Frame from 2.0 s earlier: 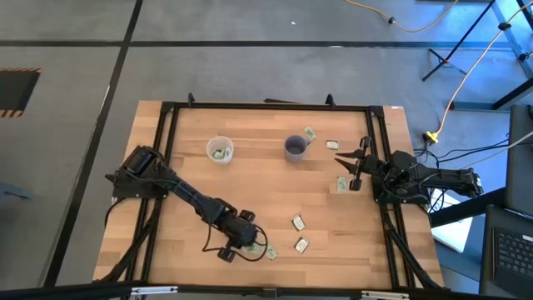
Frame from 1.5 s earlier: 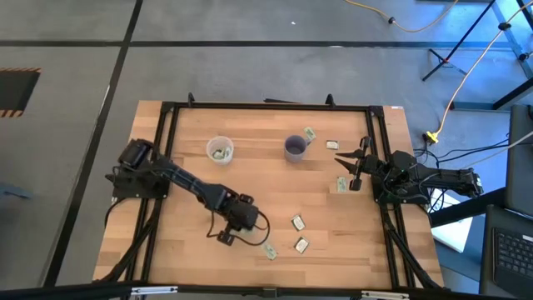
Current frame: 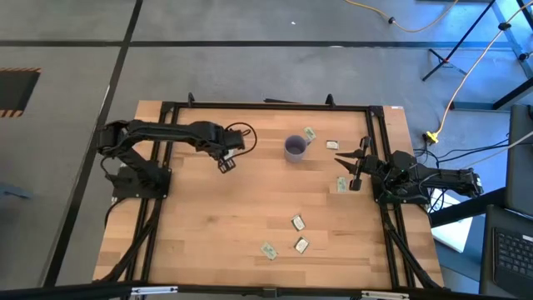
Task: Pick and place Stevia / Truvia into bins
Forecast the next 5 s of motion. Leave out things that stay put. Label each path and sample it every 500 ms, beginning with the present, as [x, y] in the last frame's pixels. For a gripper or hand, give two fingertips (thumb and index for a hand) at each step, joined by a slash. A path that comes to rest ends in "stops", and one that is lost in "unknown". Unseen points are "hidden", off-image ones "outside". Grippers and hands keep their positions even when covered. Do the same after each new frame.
robot's left gripper: [220, 151]/[220, 151] [221, 154]/[221, 155] [220, 149]/[222, 152] [261, 172]/[261, 175] [264, 218]/[262, 221] [271, 244]/[269, 247] [267, 243]/[265, 246] [262, 242]/[262, 242] [263, 239]/[260, 244] [259, 241]/[259, 242] [258, 240]/[258, 240]

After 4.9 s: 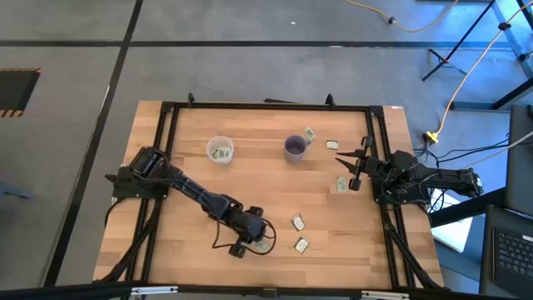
green sweetener packet: [261, 245] hidden [227, 148] [226, 148] [225, 150] stops
robot's left gripper: [257, 241]/[257, 241] [252, 201]/[252, 201] [222, 154]/[222, 154] [212, 149]/[212, 149] [214, 147]/[216, 148] [214, 140]/[216, 142] [228, 171]/[228, 172] [218, 160]/[218, 160] [216, 152]/[217, 152] stops
robot's right gripper: [335, 158]/[336, 154] [335, 158]/[336, 154] [335, 158]/[336, 153] [336, 157]/[337, 152] [337, 155]/[339, 151] [337, 155]/[338, 151] [342, 142]/[344, 139] [341, 149]/[343, 147] [338, 176]/[341, 175] [337, 188]/[340, 186] [337, 189]/[340, 187]

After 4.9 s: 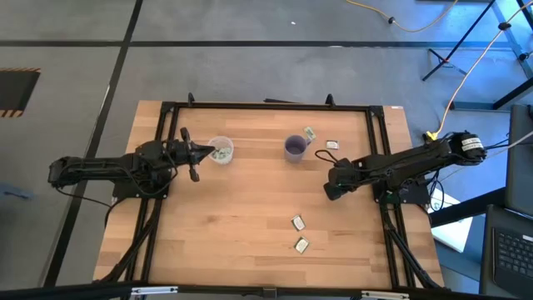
green sweetener packet: hidden hidden hidden hidden [286, 187] [276, 195] [267, 200] [266, 200] [265, 200] [265, 201] hidden
robot's left gripper: [216, 148]/[216, 148] [216, 148]/[216, 149] [216, 148]/[216, 149] [216, 148]/[216, 148] [220, 158]/[220, 161] [235, 170]/[233, 177] [260, 190]/[257, 196] [263, 196]/[259, 202] [262, 197]/[260, 201] [261, 199]/[261, 200] [258, 178]/[258, 178]
robot's right gripper: [338, 189]/[341, 187] [339, 189]/[342, 187] [342, 190]/[344, 189] [342, 189]/[342, 189] [306, 190]/[307, 190] [276, 196]/[276, 196] [268, 202]/[268, 202] [268, 204]/[268, 204] [268, 204]/[268, 203] [269, 205]/[268, 203] [275, 191]/[273, 185]

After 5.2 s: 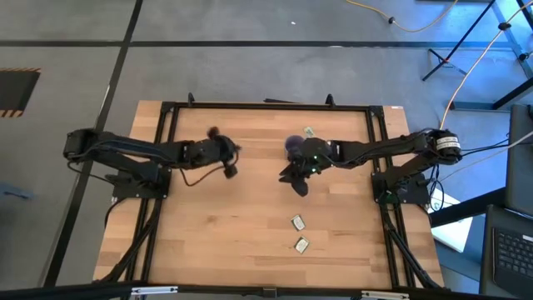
robot's left gripper: [243, 149]/[243, 149] [228, 145]/[228, 145] [221, 152]/[222, 152] [221, 150]/[222, 151] [217, 140]/[220, 143] [217, 139]/[219, 142] [217, 140]/[220, 142] [217, 140]/[220, 142] [217, 140]/[219, 142] [217, 140]/[220, 142] [223, 143]/[225, 145]
robot's right gripper: [279, 181]/[279, 176] [282, 175]/[283, 169] [282, 174]/[284, 168] [282, 174]/[284, 168] [291, 167]/[293, 161] [318, 149]/[323, 146] [332, 146]/[338, 143] [333, 147]/[339, 145] [336, 150]/[338, 149] [337, 148]/[337, 148] [326, 139]/[326, 139]

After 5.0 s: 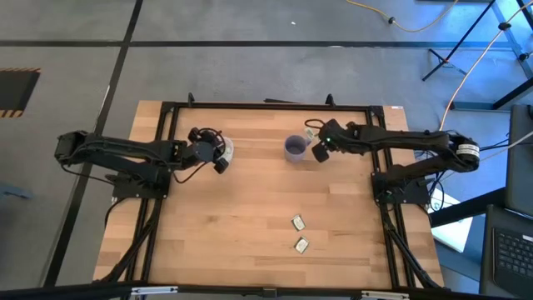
white sweetener packet: hidden hidden hidden [264, 152] [262, 152] [260, 153] [259, 153] [250, 150] [239, 153] [226, 150] [223, 148]
robot's left gripper: [223, 143]/[225, 145] [251, 163]/[252, 167] [256, 154]/[258, 158] [258, 151]/[259, 154] [256, 152]/[258, 156] [257, 153]/[258, 154] [256, 154]/[256, 154] [246, 151]/[246, 151] [238, 152]/[238, 152] [219, 150]/[219, 150] [221, 150]/[221, 150]
robot's right gripper: [326, 139]/[326, 139] [298, 143]/[298, 143] [281, 151]/[281, 151] [269, 152]/[269, 151] [266, 151]/[266, 151] [266, 152]/[266, 152] [275, 150]/[278, 143] [288, 145]/[291, 138] [288, 149]/[291, 143] [294, 145]/[297, 138] [297, 144]/[300, 137]

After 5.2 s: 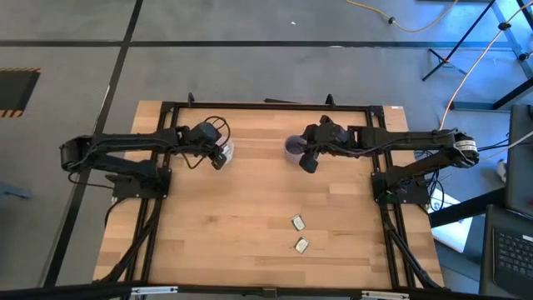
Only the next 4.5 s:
hand on the left: outside outside outside outside outside [493, 87]/[496, 94] [418, 42]/[421, 50] [323, 22]/[326, 29] [243, 11]/[246, 17] outside
robot's left gripper: [223, 151]/[223, 151] [222, 145]/[224, 147] [221, 134]/[223, 137] [223, 131]/[225, 134] [222, 135]/[223, 138] stops
robot's right gripper: [297, 144]/[300, 137] [298, 144]/[301, 137] [306, 138]/[309, 131] [314, 130]/[319, 126] [321, 120]/[326, 118] [314, 125]/[319, 124] [308, 131]/[314, 130] [309, 134]/[315, 133] [314, 135]/[315, 135] [316, 135]/[316, 135]

